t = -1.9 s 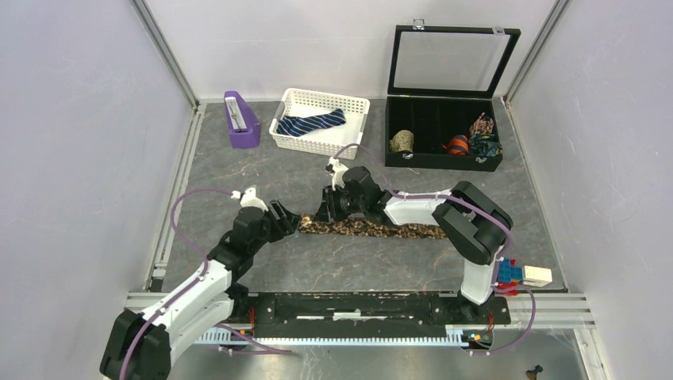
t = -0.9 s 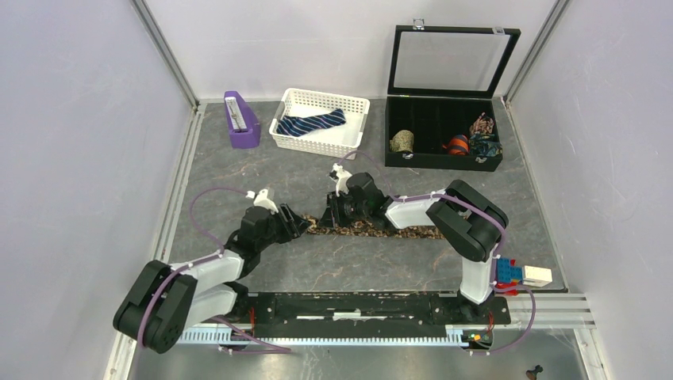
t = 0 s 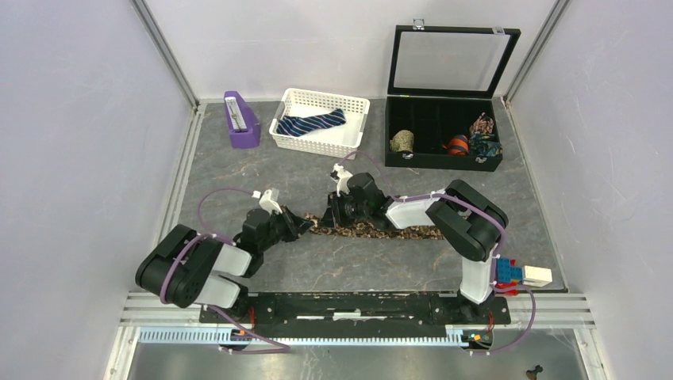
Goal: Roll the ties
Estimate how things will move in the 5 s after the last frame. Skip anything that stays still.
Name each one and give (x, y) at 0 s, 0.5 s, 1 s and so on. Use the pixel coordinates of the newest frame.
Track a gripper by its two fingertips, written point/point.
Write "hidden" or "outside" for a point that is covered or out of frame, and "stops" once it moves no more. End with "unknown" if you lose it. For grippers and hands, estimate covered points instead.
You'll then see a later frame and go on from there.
leopard-print tie: (373, 228) (371, 227) (365, 226) (358, 224) (365, 225) (375, 225) (382, 225) (386, 225) (389, 225) (392, 225) (384, 225)
robot's left gripper: (312, 222)/(313, 222) (304, 214)/(305, 214) (296, 213)/(297, 213) (289, 209)/(290, 209) (295, 211)/(296, 211) (300, 211)/(301, 211) (297, 207)/(299, 207) (305, 211)/(307, 212) (310, 216)/(315, 218) (309, 215)/(326, 223) (304, 204)/(333, 214)
robot's right gripper: (320, 224)/(322, 223) (319, 223)/(323, 222) (306, 218)/(309, 217) (294, 215)/(297, 215) (301, 217)/(303, 216) (325, 207)/(328, 206) (337, 209)/(340, 208) (355, 198)/(357, 198) stops

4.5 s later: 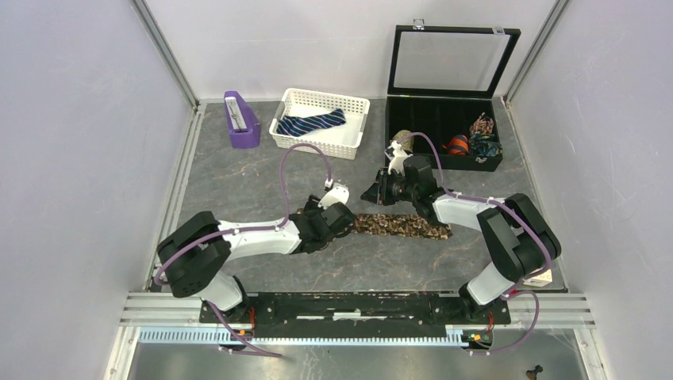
leopard-print tie: (392, 225) (384, 225) (375, 225) stops
robot's left gripper: (309, 216)/(326, 223) (305, 204)/(333, 214) (267, 207)/(295, 204) (272, 216)/(295, 209) (280, 217)/(299, 211) (283, 219)/(301, 213) (287, 220)/(304, 215) (291, 220)/(306, 216) (296, 220)/(308, 217) (302, 218)/(310, 216) (304, 219)/(306, 218)
robot's right gripper: (362, 196)/(365, 196) (359, 197)/(362, 197) (326, 206)/(333, 204) (319, 213)/(327, 211) (315, 214)/(321, 213) (315, 215)/(320, 215) (318, 217)/(320, 217) (319, 217)/(321, 217) (321, 218)/(321, 218) (320, 217)/(320, 217) (316, 218)/(325, 215)

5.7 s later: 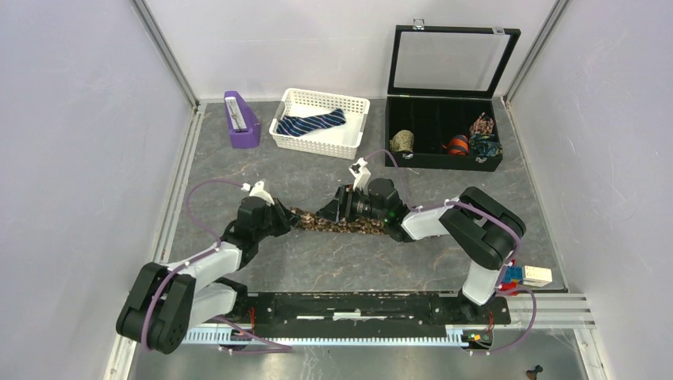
leopard-print tie: (363, 225) (356, 224) (351, 224) (356, 223) (370, 222) (378, 222) (385, 222) (393, 222) (394, 222) (391, 222) (387, 222)
robot's left gripper: (297, 218)/(299, 217) (294, 213)/(297, 212) (290, 212)/(292, 212) (290, 214)/(293, 214) (299, 213)/(302, 213) (299, 211)/(302, 211) (303, 209)/(305, 210) (309, 213)/(311, 215) (311, 214)/(317, 219) (311, 211)/(326, 221) (306, 206)/(333, 217)
robot's right gripper: (317, 213)/(326, 211) (305, 215)/(310, 215) (296, 217)/(300, 217) (319, 212)/(323, 212) (349, 196)/(353, 196) (360, 192)/(364, 193) (365, 194)/(369, 195) (372, 194)/(376, 195) stops

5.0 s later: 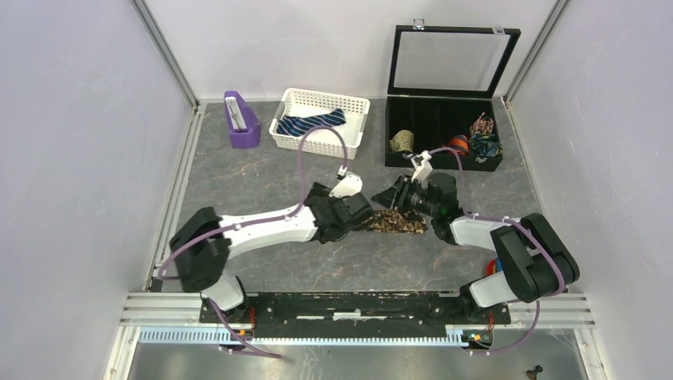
leopard-print tie: (389, 222) (360, 222) stops
robot's left gripper: (308, 206)/(334, 217) (269, 214)/(298, 212) (278, 218)/(301, 213) (285, 218)/(305, 213) (286, 217)/(307, 213) (292, 220)/(310, 216) (293, 219)/(308, 214) (296, 218)/(307, 213) (302, 219)/(310, 215) stops
robot's right gripper: (372, 197)/(378, 198) (345, 201)/(351, 201) (325, 210)/(330, 209) (319, 215)/(324, 214) stops

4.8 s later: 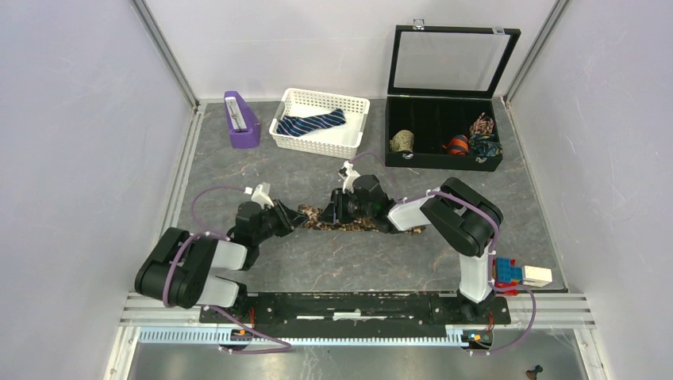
leopard-print tie: (360, 222) (351, 222) (350, 222) (348, 223) (344, 224) (351, 223) (362, 221) (374, 220) (378, 220) (375, 220) (368, 220)
robot's left gripper: (305, 217)/(307, 216) (300, 216)/(303, 215) (300, 218)/(304, 217) (297, 216)/(302, 215) (295, 215)/(300, 215) (290, 215)/(295, 215) (298, 213)/(303, 213) (307, 215)/(312, 216) (313, 217)/(318, 219) (317, 216)/(332, 221) (316, 207)/(343, 215)
robot's right gripper: (319, 218)/(323, 218) (318, 212)/(323, 211) (316, 220)/(319, 219) (308, 219)/(309, 219) (304, 220)/(306, 219) (322, 216)/(324, 216) (347, 205)/(349, 205) (355, 201)/(357, 201) (357, 201)/(359, 201) (357, 201)/(360, 200) (352, 201)/(367, 199)

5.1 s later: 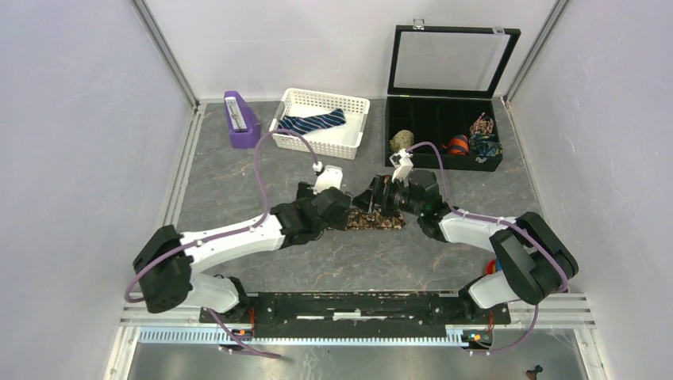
leopard-print tie: (366, 219) (350, 219) stops
robot's left gripper: (311, 205)/(340, 212) (272, 212)/(298, 209) (280, 216)/(301, 212) (284, 218)/(304, 214) (289, 219)/(307, 215) (294, 220)/(311, 217) (299, 218)/(313, 215) (302, 219)/(314, 216) (306, 218)/(317, 215) stops
robot's right gripper: (352, 200)/(369, 198) (337, 207)/(354, 204) (323, 215)/(334, 212) stops

